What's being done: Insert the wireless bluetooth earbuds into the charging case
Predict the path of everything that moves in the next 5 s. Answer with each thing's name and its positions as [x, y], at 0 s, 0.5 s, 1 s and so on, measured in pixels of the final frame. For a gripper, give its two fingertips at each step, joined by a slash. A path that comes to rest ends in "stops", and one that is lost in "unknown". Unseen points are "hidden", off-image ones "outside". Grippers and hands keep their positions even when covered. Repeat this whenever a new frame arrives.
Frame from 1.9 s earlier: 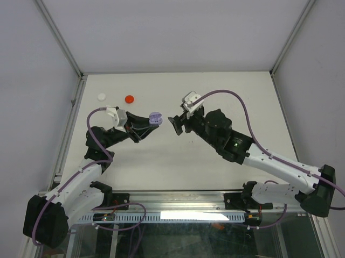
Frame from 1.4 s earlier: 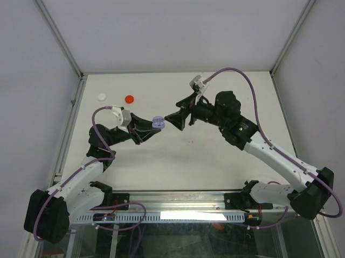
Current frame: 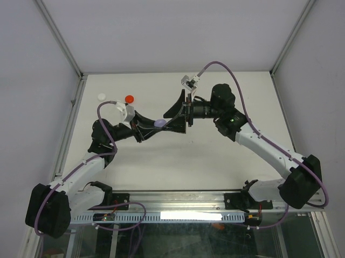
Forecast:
purple charging case: [160, 124] [163, 116] [171, 135] [171, 139] [172, 143] [172, 147] stops
robot's left gripper: [161, 124]/[162, 128] [163, 118]/[165, 120] [171, 138]/[173, 138] [178, 151]/[181, 151] [169, 148]/[179, 145] [141, 143]/[158, 139] [108, 133]/[124, 123] [94, 140]/[106, 126] [96, 139]/[105, 126] [98, 136]/[104, 128] [99, 137]/[105, 130]
robot's right gripper: [162, 127]/[163, 116] [174, 120]/[185, 110] [190, 127]/[205, 119] [192, 126]/[208, 119] [193, 127]/[208, 119] [193, 127]/[209, 119] [193, 128]/[209, 120] stops

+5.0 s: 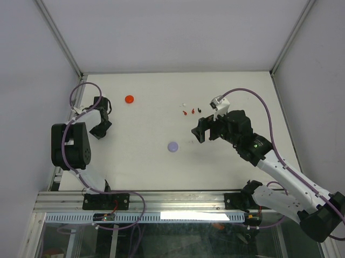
black charging case: hidden hidden hidden hidden [166, 119] [167, 120] [168, 120] [174, 119] [175, 123] [174, 128] [175, 129]
robot's left gripper: [99, 137]/[105, 131] [116, 125]/[124, 121] [145, 113]/[155, 113] [160, 114]/[169, 119] [164, 116]/[171, 123] [165, 117]/[172, 124] [163, 115]/[174, 126] [162, 113]/[172, 127] [170, 123]/[174, 137] [173, 126]/[175, 135] [175, 129]/[176, 134]
robot's right gripper: [192, 130]/[208, 122] [191, 131]/[206, 123] [186, 124]/[202, 116] [178, 119]/[193, 114] [169, 116]/[178, 113] [167, 120]/[172, 118] [168, 119]/[169, 118] [176, 116]/[177, 115] [177, 123]/[177, 120] [175, 129]/[175, 126] [176, 130]/[176, 127]

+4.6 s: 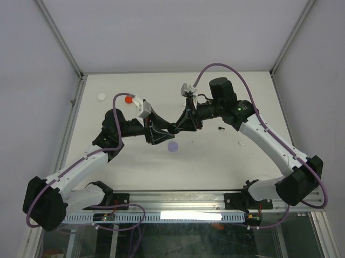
black charging case: [174, 128] [175, 130] [175, 130] [175, 129] [173, 126] [168, 123] [164, 123] [163, 126] stops
robot's left gripper: [173, 126]/[175, 135] [175, 129]/[176, 134] [175, 130]/[176, 134] [174, 131]/[175, 136] [173, 131]/[173, 135] [166, 126]/[168, 130] [162, 127]/[164, 131] stops
robot's right gripper: [175, 129]/[175, 126] [176, 130]/[176, 127] [176, 130]/[176, 127] [177, 127]/[179, 119] [177, 125]/[180, 115] [188, 116]/[197, 108] [203, 115]/[214, 112] [215, 121]/[226, 122] [213, 124]/[225, 125] [212, 128]/[224, 130] [214, 128]/[224, 128]

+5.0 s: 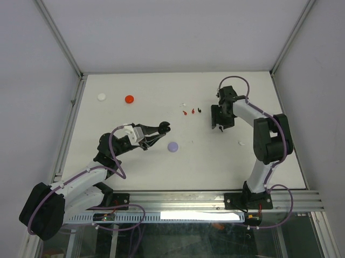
black charging case: [164, 127] [165, 128] [165, 128] [165, 128] [164, 126] [161, 124] [159, 121] stops
robot's left gripper: [164, 129]/[166, 133] [164, 130]/[166, 134] [164, 130]/[166, 134] [165, 130]/[166, 134] [163, 127]/[165, 131] [161, 126]/[163, 130] [158, 122]/[161, 126] stops
robot's right gripper: [214, 128]/[224, 128] [216, 129]/[224, 128] [218, 129]/[224, 128] [220, 128]/[222, 128] [214, 128]/[217, 127] [195, 112]/[197, 111] [179, 109]/[181, 109] [166, 114]/[168, 112] [158, 119]/[159, 117] [157, 119]/[158, 118] [155, 121]/[158, 119]

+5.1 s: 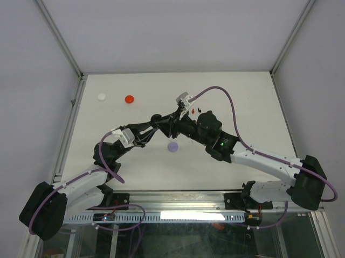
robot's right gripper: [155, 122]/[158, 119] [158, 122]/[166, 115] [175, 110]/[185, 103] [162, 116]/[172, 106] [157, 117]/[169, 108] [158, 115]/[171, 109] [168, 108]/[182, 103] [195, 103]/[209, 101] [199, 107]/[206, 106] [197, 109]/[201, 108] [198, 109]/[201, 109]

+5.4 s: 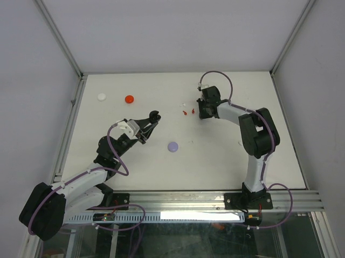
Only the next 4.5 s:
robot's right gripper: [200, 116]/[202, 116] [192, 135]/[194, 134] [191, 139]/[196, 137] [196, 140]/[202, 137] [201, 138]/[207, 135] [198, 135]/[204, 133] [197, 132]/[203, 129] [194, 131]/[199, 129] [193, 132]/[197, 131] [194, 132]/[196, 131]

